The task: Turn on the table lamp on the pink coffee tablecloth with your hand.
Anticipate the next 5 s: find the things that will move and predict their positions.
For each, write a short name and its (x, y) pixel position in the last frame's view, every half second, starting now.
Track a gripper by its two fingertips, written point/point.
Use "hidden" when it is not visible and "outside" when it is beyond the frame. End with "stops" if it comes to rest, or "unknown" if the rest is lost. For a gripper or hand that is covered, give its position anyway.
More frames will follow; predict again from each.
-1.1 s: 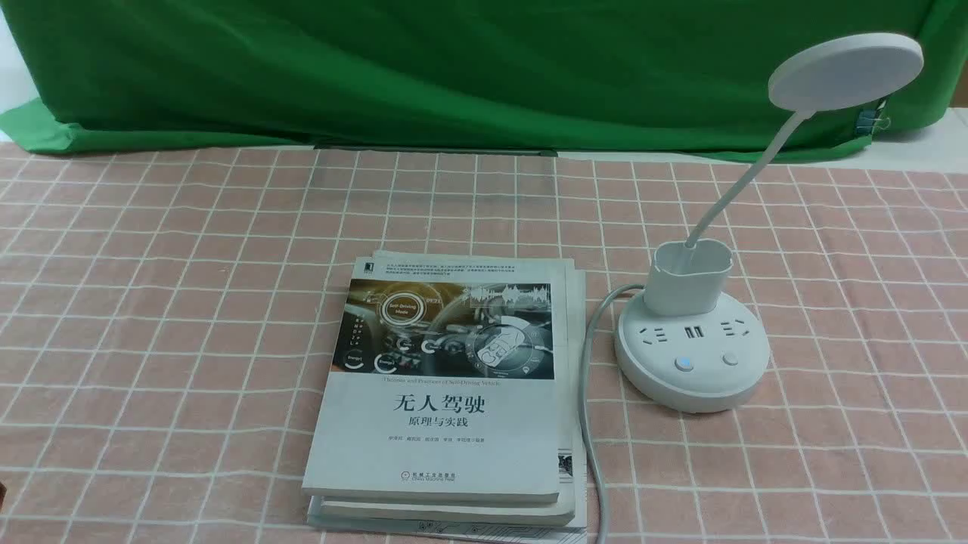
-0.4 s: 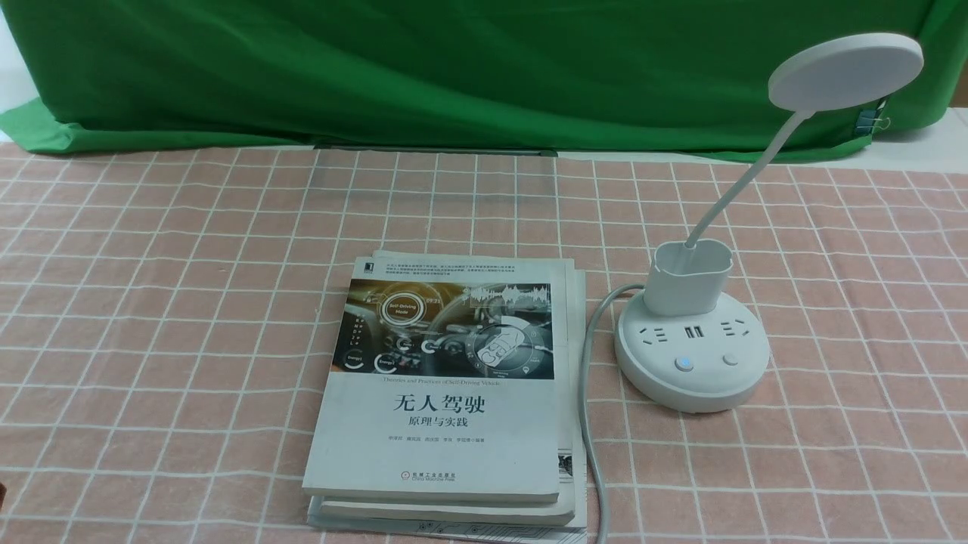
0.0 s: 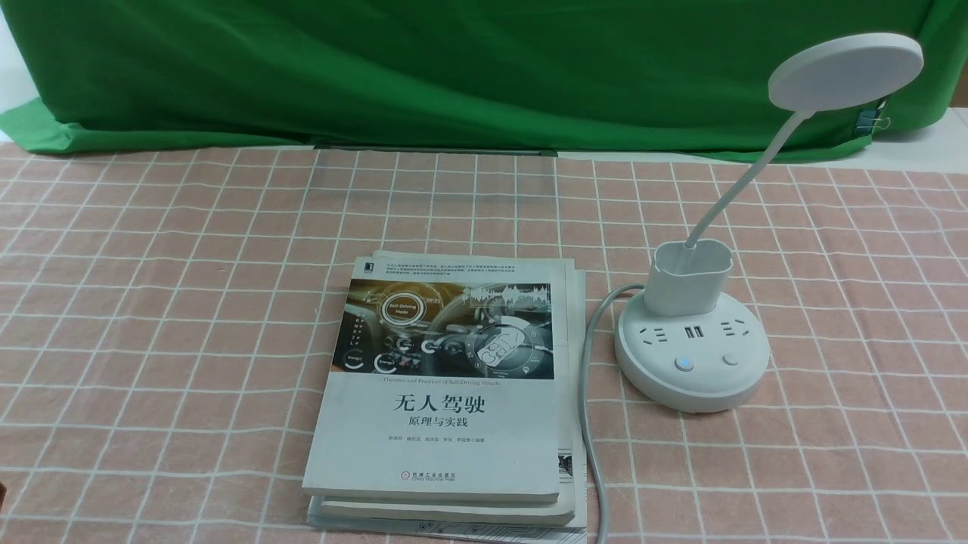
robot's right gripper: outside outside outside outside outside outside (906, 395)/(911, 395) (779, 365)/(783, 364) (730, 343)/(734, 342) (725, 358)/(728, 357) (747, 322)/(750, 321)

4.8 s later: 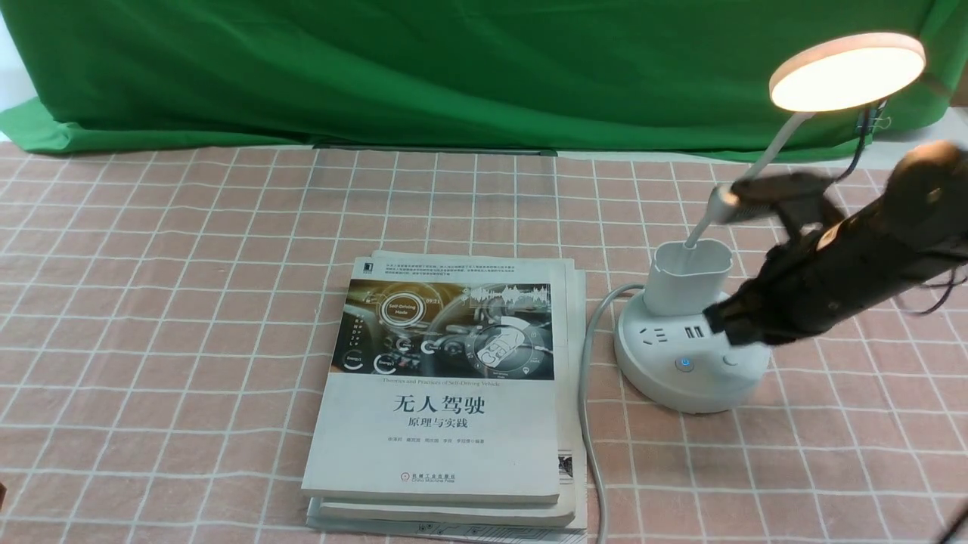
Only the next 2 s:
robot's right gripper: (731, 336)/(735, 335) (791, 353)/(795, 352) (900, 424)/(907, 422) outside outside

